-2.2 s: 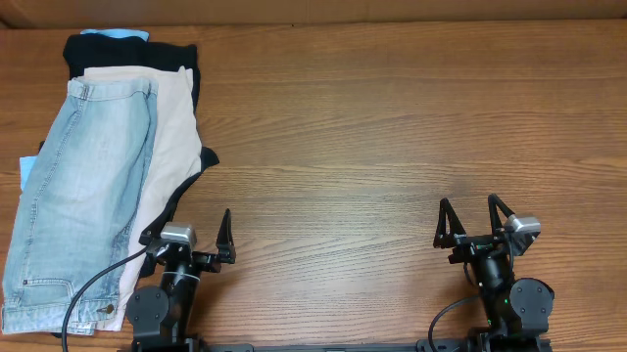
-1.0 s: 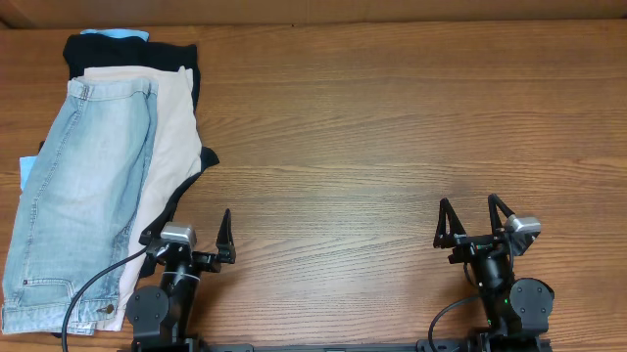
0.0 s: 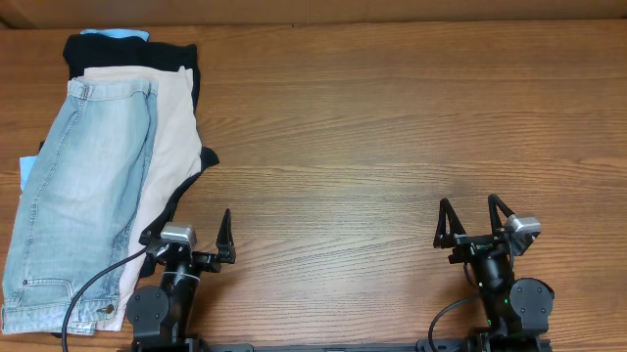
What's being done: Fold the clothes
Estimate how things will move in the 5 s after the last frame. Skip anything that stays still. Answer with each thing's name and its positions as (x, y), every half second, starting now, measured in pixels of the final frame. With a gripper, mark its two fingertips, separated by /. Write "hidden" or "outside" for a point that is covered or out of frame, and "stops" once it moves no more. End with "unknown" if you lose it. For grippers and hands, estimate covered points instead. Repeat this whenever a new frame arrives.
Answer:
light blue denim shorts: (79, 207) (79, 207) (79, 207) (79, 207) (79, 207) (79, 207) (79, 207) (80, 206) (92, 197) (167, 172) (282, 150)
robot's left gripper: (175, 204)/(227, 211) (175, 204)/(227, 211) (177, 200)/(230, 209) (150, 185)/(214, 197) (146, 137)/(207, 145) (124, 159)/(175, 154) (118, 187)/(151, 179) (135, 189)/(135, 189) (110, 154)/(110, 154) (217, 112)/(217, 112) (353, 122)/(356, 124)
robot's right gripper: (444, 201)/(489, 197) (444, 201)/(489, 197) (440, 201)/(486, 190) (469, 199)/(531, 179) (436, 119)/(484, 107) (392, 135)/(421, 134) (398, 142)/(425, 144) (400, 144)/(425, 146) (405, 144)/(423, 146) (465, 117)/(487, 122) (528, 117)/(556, 134)

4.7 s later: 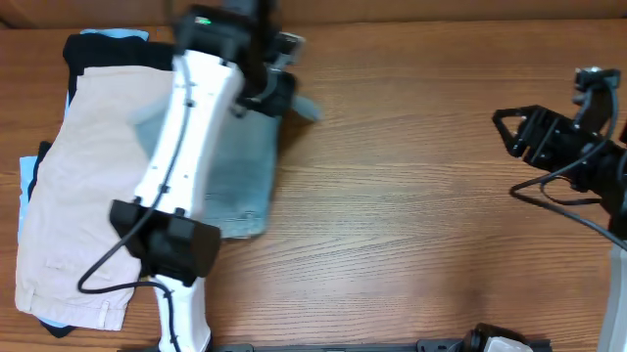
light blue denim shorts: (223, 158) (320, 144) (320, 144) (320, 144) (320, 144) (320, 144) (320, 144) (360, 147) (423, 168) (434, 173) (444, 178)
robot's left gripper: (284, 107)/(284, 108) (356, 129)/(371, 137) (196, 61)/(247, 61) (135, 70)/(188, 61) (131, 76)/(184, 67) (129, 81)/(183, 73) (124, 83)/(180, 76) (121, 83)/(177, 77) (161, 82)/(215, 85) (270, 95)/(313, 114) (337, 146)/(370, 172)
robot's right gripper: (495, 117)/(520, 126) (535, 117)/(563, 135) (434, 110)/(466, 114) (253, 166)/(287, 159) (236, 207)/(270, 196) (259, 201)/(259, 201) (263, 184)/(263, 184) (408, 138)/(408, 138) (507, 156)/(508, 156) (525, 147)/(526, 147) (527, 142)/(527, 142)

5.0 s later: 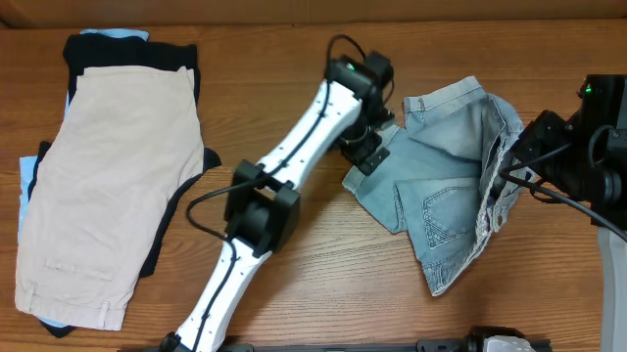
light blue denim shorts: (444, 178) (444, 178) (450, 186) (450, 186) (450, 186) (450, 186) (450, 186) (442, 179) (469, 179) (476, 179) (471, 178)
robot's left gripper: (337, 146)/(370, 172) (324, 148)/(356, 173) (259, 143)/(297, 161) (230, 142)/(270, 146) (238, 135)/(277, 139) (241, 134)/(280, 138) (245, 134)/(284, 139) (261, 133)/(297, 141) (347, 131)/(375, 152) (375, 126)/(399, 158) (363, 124)/(387, 157)
robot's right gripper: (527, 142)/(527, 142) (528, 142)/(528, 142) (528, 140)/(529, 140) (437, 154)/(471, 165) (402, 219)/(429, 226) (423, 212)/(435, 216) (414, 230)/(421, 231) (480, 163)/(481, 163) (591, 176)/(592, 177) (589, 181)/(590, 182) (588, 181)/(589, 182)

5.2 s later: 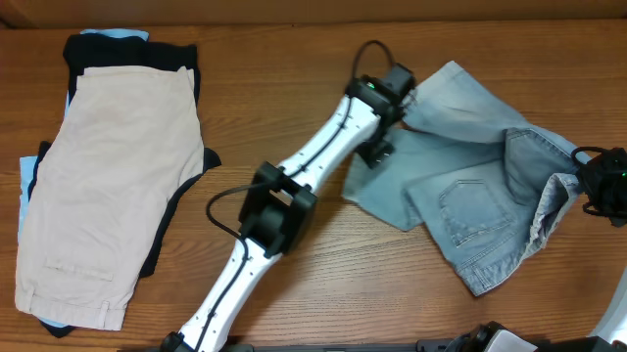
light blue denim shorts: (468, 177) (403, 176) (379, 176) (393, 180) (405, 182) (406, 184) (406, 184) (400, 186) (382, 191) (365, 197) (358, 198)
robot's left gripper: (339, 126)/(367, 157) (212, 142)/(253, 153) (202, 143)/(243, 156) (242, 122)/(280, 137) (280, 75)/(317, 93) (354, 57)/(383, 86) (349, 77)/(380, 96) (362, 97)/(384, 101) (356, 114)/(356, 114) (288, 121)/(289, 121) (278, 102)/(290, 106)
robot's right gripper: (587, 181)/(588, 182) (538, 160)/(539, 161) (504, 160)/(505, 161) (515, 160)/(517, 161) (548, 151)/(561, 169) (534, 139)/(558, 170) (533, 139)/(558, 170) (533, 139)/(558, 169) (532, 138)/(557, 169) (512, 134)/(538, 163) (502, 134)/(529, 161)

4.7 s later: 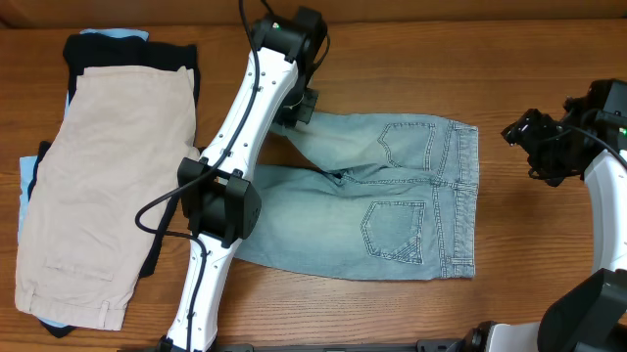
light blue denim shorts: (361, 198) (357, 197) (353, 195) (353, 194) (352, 193) (350, 190) (351, 187) (348, 186) stops
robot's left gripper: (283, 121)/(287, 122) (255, 95)/(291, 105) (224, 100)/(264, 113) (238, 111)/(265, 123) (252, 122)/(253, 122) (253, 90)/(254, 90) (258, 80)/(258, 80) (256, 70)/(256, 70) (228, 73)/(258, 75) (192, 63)/(237, 58) (198, 33)/(248, 40)
robot's right gripper: (503, 133)/(530, 161) (502, 134)/(529, 161) (502, 133)/(529, 160) (503, 132)/(530, 159) (503, 132)/(530, 158) (503, 133)/(530, 158) (503, 133)/(530, 158) (504, 129)/(531, 154) (511, 110)/(539, 136) (462, 131)/(492, 146) (458, 157)/(475, 166)

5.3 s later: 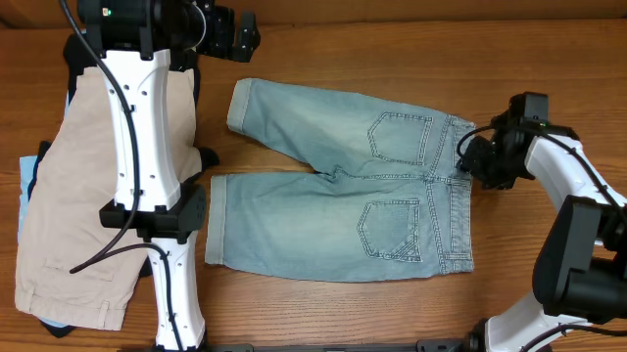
light blue denim shorts: (345, 187) (358, 177) (359, 175) (359, 175) (359, 175) (359, 175) (358, 175) (356, 175) (354, 173) (355, 166) (357, 155)
robot's left gripper: (208, 31)/(259, 40) (215, 32)/(266, 44) (195, 32)/(251, 34) (202, 98)/(267, 100) (223, 216)/(271, 197) (235, 279)/(270, 259) (240, 280)/(266, 263) (250, 265)/(251, 264) (245, 254)/(246, 254) (241, 250)/(241, 249) (231, 193)/(232, 193)
robot's right gripper: (458, 166)/(475, 174) (475, 142)/(475, 142) (485, 97)/(524, 125) (518, 119)/(567, 156) (517, 119)/(562, 159) (507, 118)/(551, 156) (502, 123)/(546, 160) (480, 170)/(522, 204) (444, 231)/(470, 259) (453, 244)/(454, 245) (475, 216)/(476, 217)

